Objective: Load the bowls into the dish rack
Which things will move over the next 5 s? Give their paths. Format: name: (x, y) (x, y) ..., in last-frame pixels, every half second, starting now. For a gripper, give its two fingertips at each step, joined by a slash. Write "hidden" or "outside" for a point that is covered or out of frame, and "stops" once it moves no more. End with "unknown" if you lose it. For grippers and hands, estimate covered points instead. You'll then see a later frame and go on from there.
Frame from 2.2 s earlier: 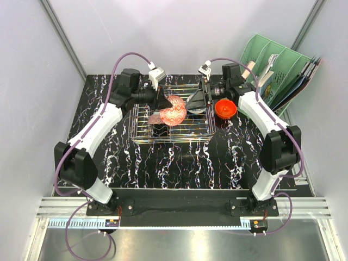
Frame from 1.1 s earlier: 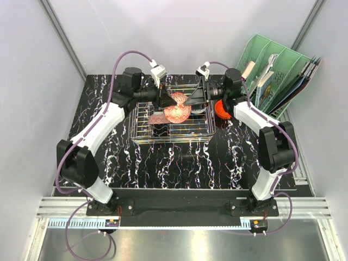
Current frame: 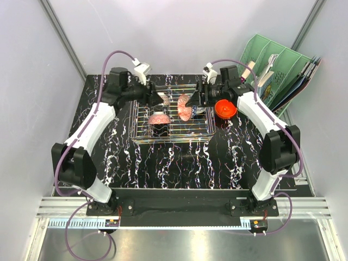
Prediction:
blue zigzag bowl with red patterned interior: (186, 108) (199, 111) (199, 117) (199, 121) (198, 123) (199, 125) (199, 127) (199, 129) (200, 132) stops
robot's left gripper: (155, 96)/(163, 100) (123, 100)/(139, 105) (104, 108)/(122, 112) (100, 110)/(119, 114) (97, 109)/(116, 113) (96, 109)/(115, 112) (94, 110)/(113, 114) (93, 110)/(112, 114) (94, 109)/(113, 113) (100, 107)/(118, 113) (127, 102)/(141, 111)
robot's right gripper: (186, 106)/(194, 106) (193, 111)/(205, 107) (196, 117)/(207, 110) (194, 121)/(204, 112) (192, 123)/(202, 114) (195, 126)/(203, 116) (193, 132)/(203, 119) (191, 137)/(200, 123) (187, 134)/(196, 120) (204, 105)/(219, 96) (220, 111)/(234, 110)

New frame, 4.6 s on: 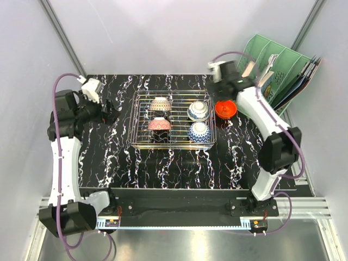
orange bowl: (226, 109) (226, 109) (225, 106) (224, 104) (223, 105) (221, 104) (216, 101) (211, 99) (201, 100) (190, 102) (183, 103)
robot's left gripper: (104, 107)/(121, 112) (128, 102)/(142, 111) (127, 101)/(142, 111) (126, 101)/(141, 111) (126, 102)/(141, 112) (129, 102)/(144, 113) (147, 99)/(160, 106) (159, 93)/(173, 96) (168, 98)/(182, 101) (174, 100)/(186, 103) (179, 101)/(180, 101)
robot's right gripper: (213, 102)/(228, 95) (221, 112)/(235, 111) (224, 114)/(235, 115) (224, 112)/(236, 113) (229, 109)/(236, 109) (231, 109)/(231, 109) (245, 100)/(245, 100) (230, 92)/(230, 92) (207, 95)/(207, 95) (195, 95)/(195, 95) (193, 96)/(193, 96)

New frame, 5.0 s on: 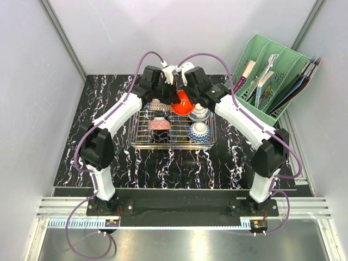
orange bowl: (183, 103) (181, 105) (173, 104) (171, 105) (172, 105) (171, 105) (170, 107) (178, 102) (192, 105) hidden hidden
robot's left gripper: (179, 101)/(180, 101) (177, 101)/(178, 102) (170, 99)/(171, 100) (170, 100)/(170, 101) (170, 100)/(171, 101) (169, 100)/(170, 100) (162, 94)/(171, 99) (111, 90)/(123, 91) (87, 110)/(99, 108) (83, 113)/(95, 111) (82, 115)/(94, 112)
robot's right gripper: (193, 96)/(193, 96) (178, 102)/(193, 93) (176, 102)/(183, 103) (180, 100)/(181, 104) (178, 102)/(179, 104) (176, 103)/(175, 105) (175, 108)/(175, 110) (177, 104)/(186, 99) (187, 111)/(195, 100) (184, 126)/(187, 113) (181, 124)/(182, 112)

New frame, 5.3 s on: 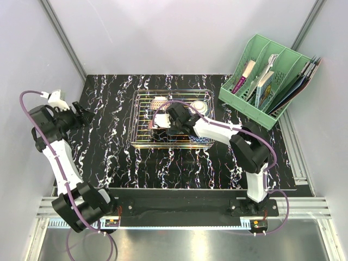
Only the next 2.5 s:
robot's right gripper: (181, 125)/(181, 113) (182, 126)/(182, 113) (185, 132)/(184, 115) (184, 130)/(184, 112) (183, 122)/(184, 105) (185, 118)/(189, 100)

